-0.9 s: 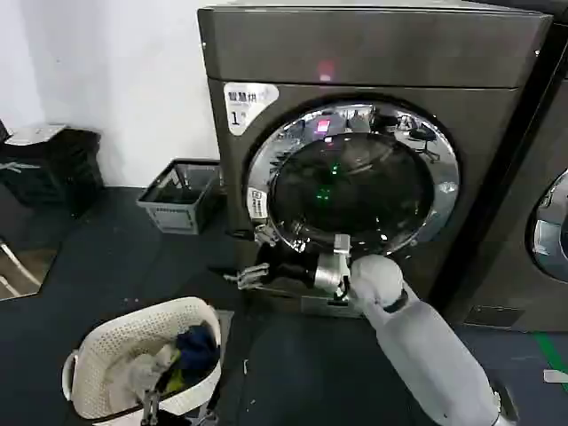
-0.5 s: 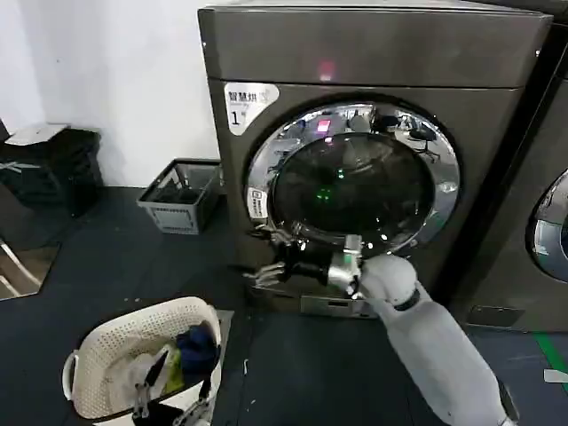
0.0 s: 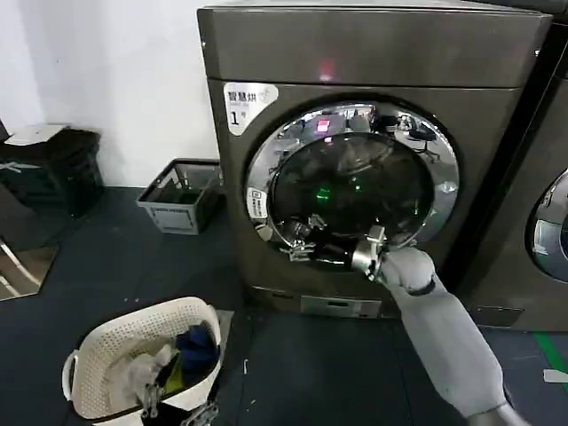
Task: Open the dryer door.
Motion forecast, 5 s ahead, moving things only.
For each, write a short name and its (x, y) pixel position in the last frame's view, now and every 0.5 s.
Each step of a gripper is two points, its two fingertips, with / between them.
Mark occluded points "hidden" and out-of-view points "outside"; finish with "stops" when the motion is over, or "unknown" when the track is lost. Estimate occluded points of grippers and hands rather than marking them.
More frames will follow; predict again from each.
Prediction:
round glass dryer door with chrome rim: (352, 181) (352, 181) (352, 183) (352, 198) (357, 215) (365, 231) (377, 243) (432, 267) (477, 276) (511, 273) (540, 270)
left gripper: (177, 354)/(219, 379) (179, 363)/(225, 379) (179, 363)/(228, 375) (167, 335)/(210, 355) (176, 307)/(213, 326) (215, 282)/(241, 309) (269, 274)/(290, 310) (333, 281)/(354, 320) (399, 284)/(422, 325) (464, 283)/(493, 325) (515, 278)/(548, 319)
right gripper: (282, 221)/(269, 245) (269, 214)/(256, 233) (263, 214)/(248, 234) (272, 240)/(259, 270) (317, 257)/(305, 296) (425, 263)/(401, 299) (529, 276)/(515, 314) outside outside outside outside

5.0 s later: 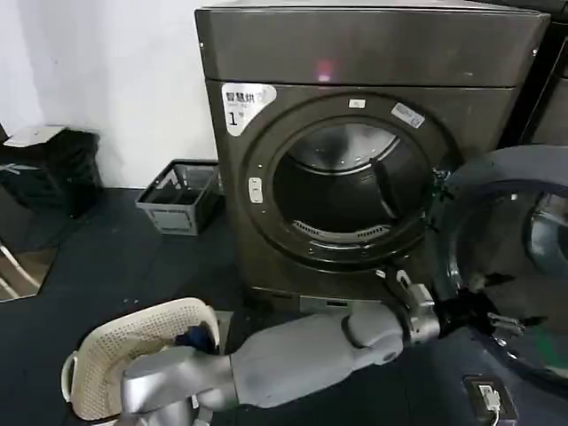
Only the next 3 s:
left gripper: (515, 278)/(548, 319) (489, 242)/(525, 281) (374, 232)/(400, 270) (259, 257)/(276, 294) (178, 303)/(178, 343) (141, 310)/(133, 353) (126, 314)/(116, 356)

